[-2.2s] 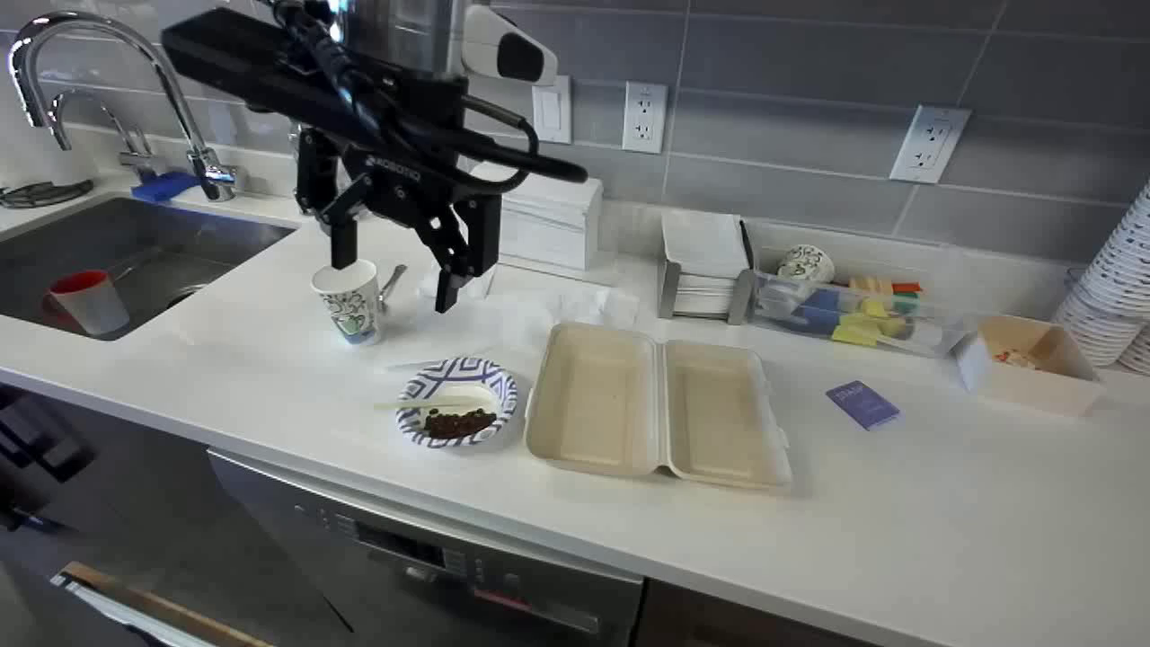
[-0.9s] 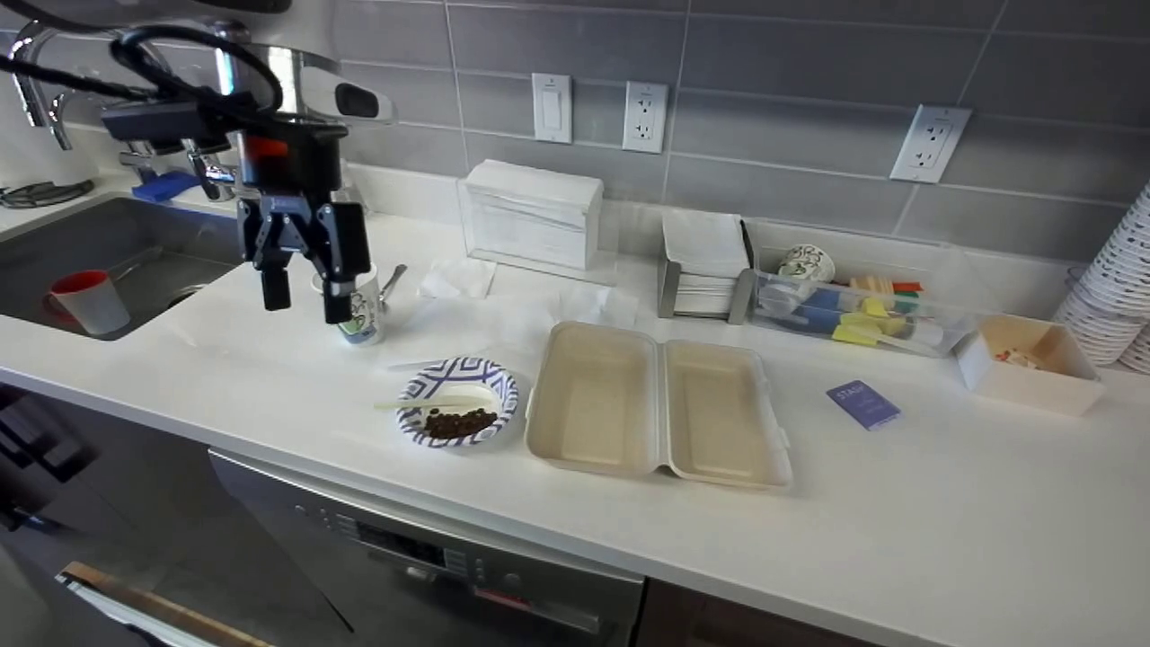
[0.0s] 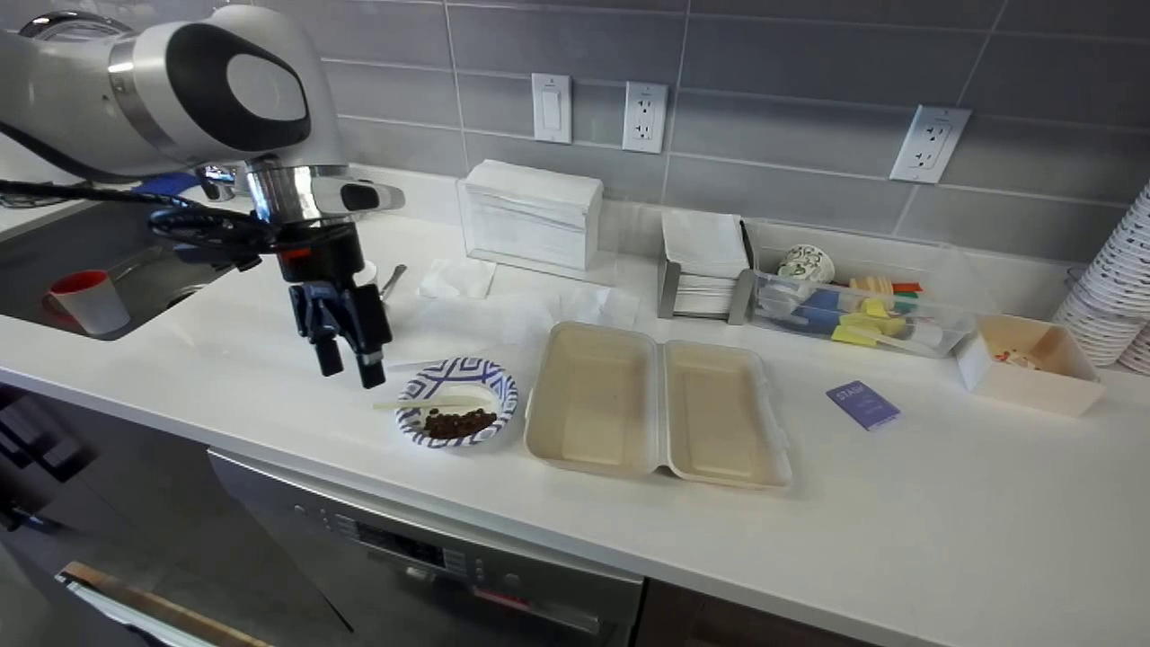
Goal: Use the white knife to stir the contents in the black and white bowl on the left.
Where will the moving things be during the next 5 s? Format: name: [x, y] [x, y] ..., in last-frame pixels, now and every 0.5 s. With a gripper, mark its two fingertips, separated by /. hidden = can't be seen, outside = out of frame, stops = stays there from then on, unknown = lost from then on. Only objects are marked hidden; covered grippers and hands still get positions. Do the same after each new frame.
gripper: [378, 384]/[338, 374] [393, 401]/[357, 393] [395, 402]/[361, 393] [397, 413]/[372, 401] [400, 416]/[387, 409] [402, 404]/[395, 400] [403, 404]/[394, 400] [401, 408]/[391, 403] [396, 409]/[390, 406] [395, 408]/[394, 407] [395, 397]/[394, 397]

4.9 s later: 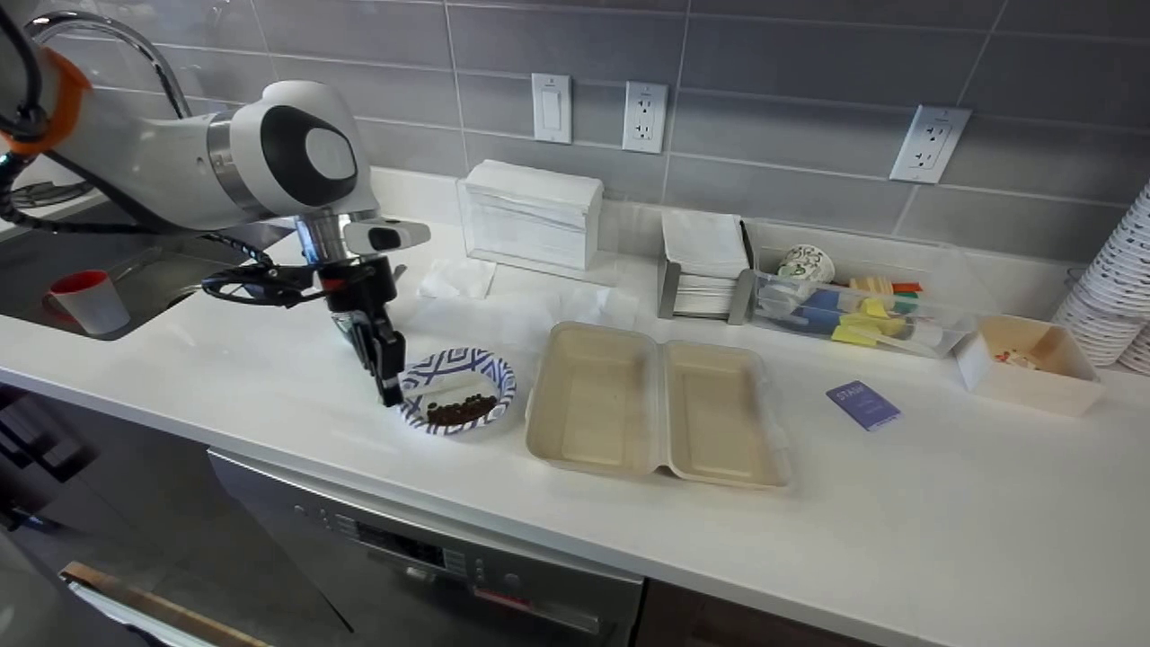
white plastic knife: [428, 390] [404, 368] [400, 352] [402, 351] [405, 359] [412, 362] [412, 364] [409, 371] [420, 380] [431, 389] [451, 388]
gripper: [397, 403]/[395, 402] [369, 380]/[368, 378] [350, 345]/[349, 343] [361, 344]/[361, 342] [354, 352]/[353, 349] [372, 351]/[372, 348] [376, 344]/[377, 341] [370, 355]/[371, 352] [383, 364]/[384, 361] [401, 366]/[402, 363] [419, 366]/[420, 363]

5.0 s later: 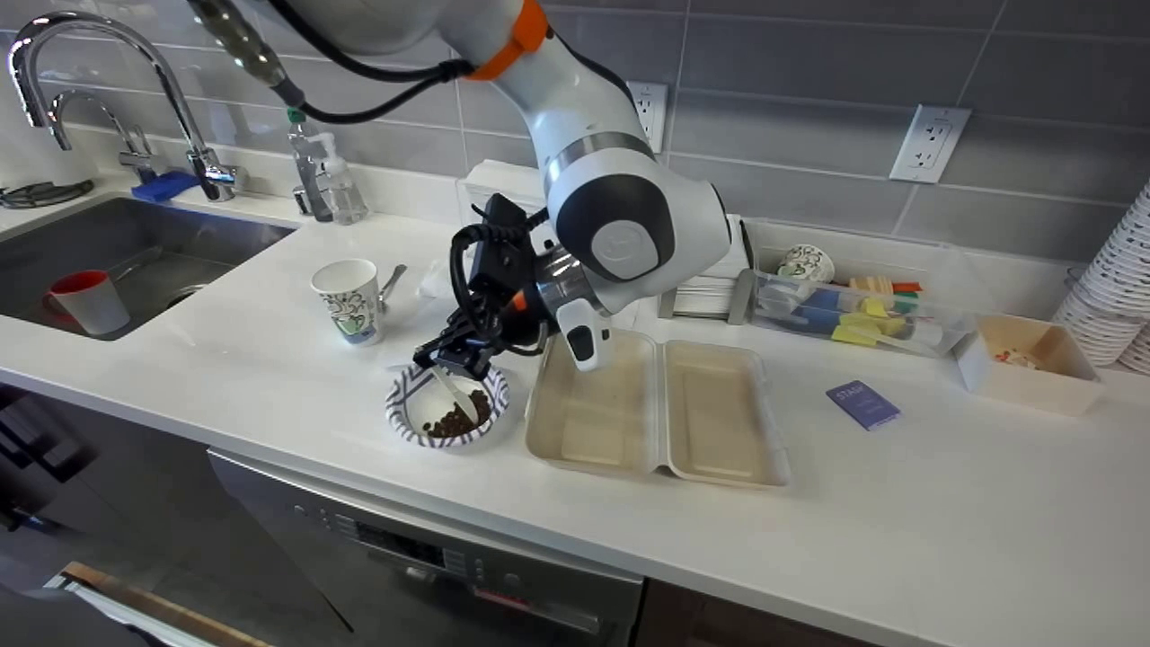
white plastic knife: [451, 388] [456, 380] [451, 372] [445, 365] [430, 370] [432, 386] [450, 387] [469, 370] [478, 355] [476, 349] [462, 353]
patterned paper bowl with dark food: [447, 401] [469, 426] [476, 417] [476, 409] [476, 408] [476, 408] [482, 401] [495, 384] stops
gripper: [419, 366]/[420, 363] [426, 358]/[426, 356] [420, 352]/[421, 349] [415, 344]/[416, 341] [395, 346]/[396, 343] [399, 369]/[399, 365] [422, 370]/[423, 367] [440, 352]/[441, 349] [448, 337]/[449, 334] [447, 331]/[448, 328] [432, 332]/[433, 329]

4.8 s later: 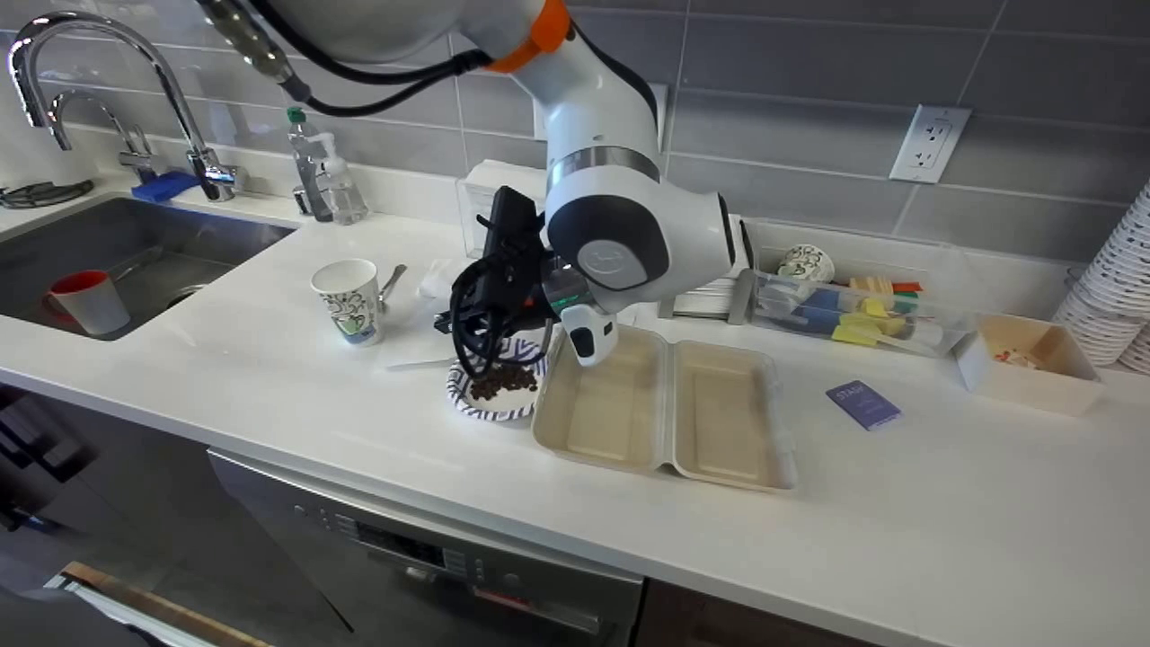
white plastic knife: [469, 349] [450, 359] [452, 373] [462, 379] [486, 371] [503, 360] [501, 345] [499, 338] [496, 332] [488, 329] [473, 338]
patterned paper bowl with dark food: [500, 379] [498, 379] [498, 381] [499, 382] [510, 372] [521, 355] [524, 346] stops
gripper: [439, 331]/[440, 328] [421, 344]/[421, 341] [417, 361]/[418, 358] [428, 363]/[429, 360] [456, 361]/[456, 358] [472, 349]/[472, 346] [471, 335]/[472, 332] [475, 321]/[476, 318] [469, 313]/[470, 310] [456, 319]/[457, 316] [437, 328]/[438, 325]

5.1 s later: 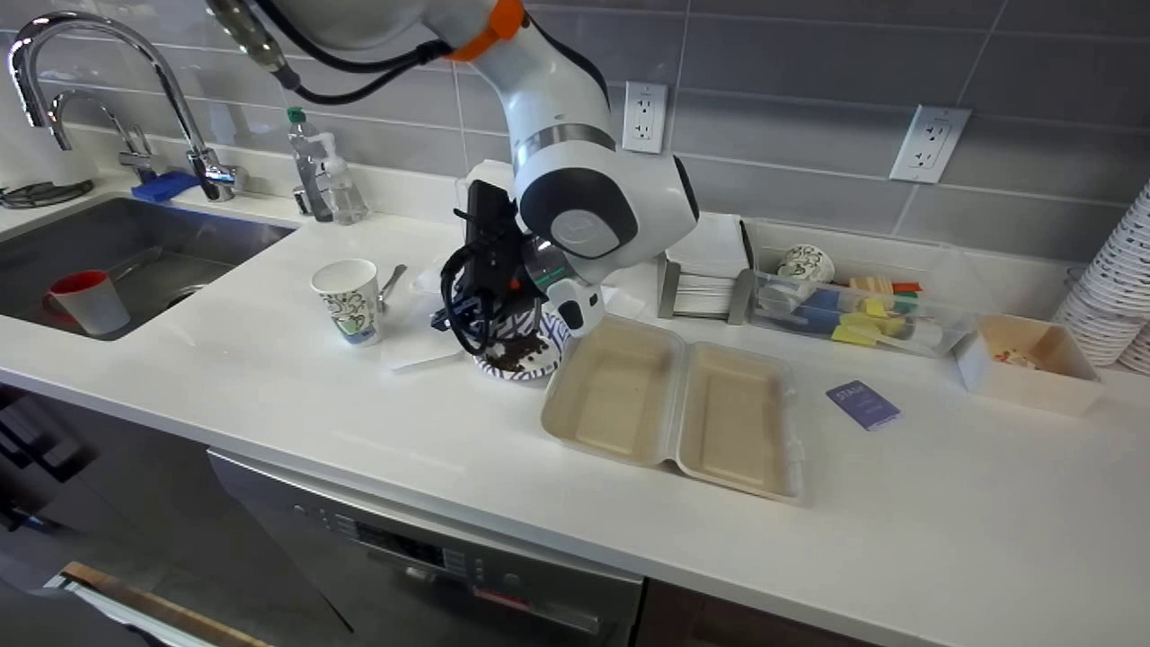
white plastic knife: [471, 340] [479, 345] [501, 338] [508, 331] [510, 324] [502, 323] [491, 330] [494, 338] [515, 333] [522, 322] [501, 279]
patterned paper bowl with dark food: [523, 341] [529, 341] [539, 334] [543, 330] [544, 327] [540, 324] [537, 327] [536, 334] stops
gripper: [437, 330]/[437, 327] [447, 339]/[447, 336] [466, 333]/[466, 330] [477, 325]/[477, 322] [483, 318]/[483, 316] [471, 316]/[471, 314] [459, 327]/[459, 324] [461, 333]/[461, 331] [487, 335]/[487, 332] [493, 327]/[493, 324] [470, 293]/[469, 290]

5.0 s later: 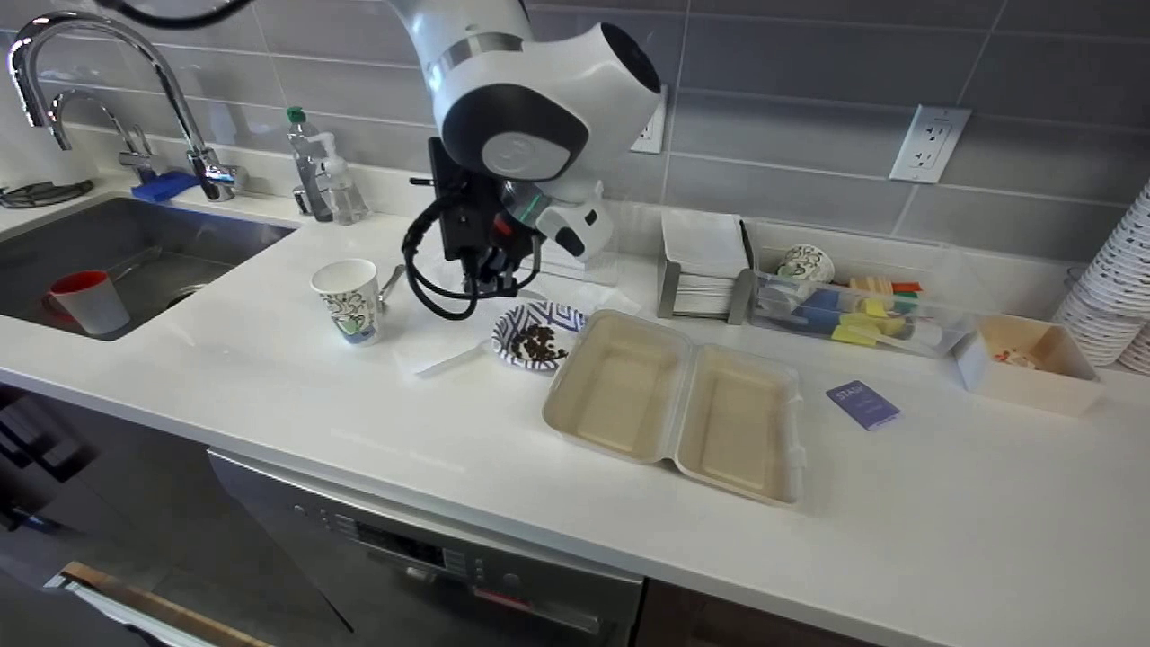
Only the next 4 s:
white plastic knife: [501, 279] [464, 263] [444, 261] [450, 279] [455, 296] [458, 307] stops
gripper: [470, 293]/[469, 290] [395, 268]/[394, 265] [411, 266]/[410, 263] [423, 291]/[422, 288] [433, 309]/[431, 306] [439, 321]/[430, 306] [455, 312]/[424, 274] [475, 282]/[421, 252] [455, 248]/[383, 245]

